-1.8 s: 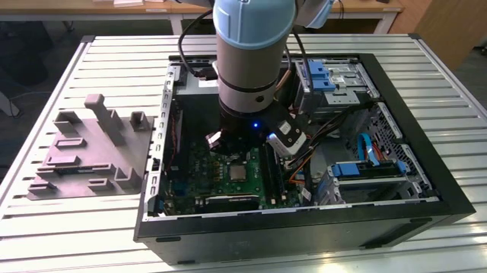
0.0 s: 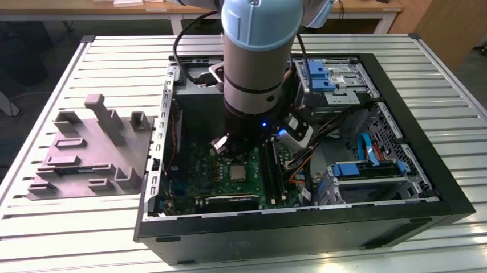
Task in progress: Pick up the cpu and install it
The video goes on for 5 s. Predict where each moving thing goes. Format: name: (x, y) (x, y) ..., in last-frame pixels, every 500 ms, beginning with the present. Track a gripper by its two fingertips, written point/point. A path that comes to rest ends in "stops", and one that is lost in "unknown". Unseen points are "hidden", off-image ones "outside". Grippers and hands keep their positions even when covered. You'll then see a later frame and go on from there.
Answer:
gripper: (246, 160)/(246, 160) (251, 157)/(251, 157) (255, 153)/(254, 153) (255, 151)/(255, 151) (255, 151)/(254, 151) (257, 151)/(256, 151) (259, 148)/(259, 149) stops

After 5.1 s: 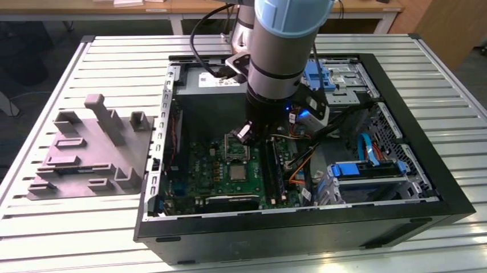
gripper: (260, 147)/(260, 148) (262, 144)/(261, 144) (261, 140)/(261, 140) (261, 139)/(260, 139) stops

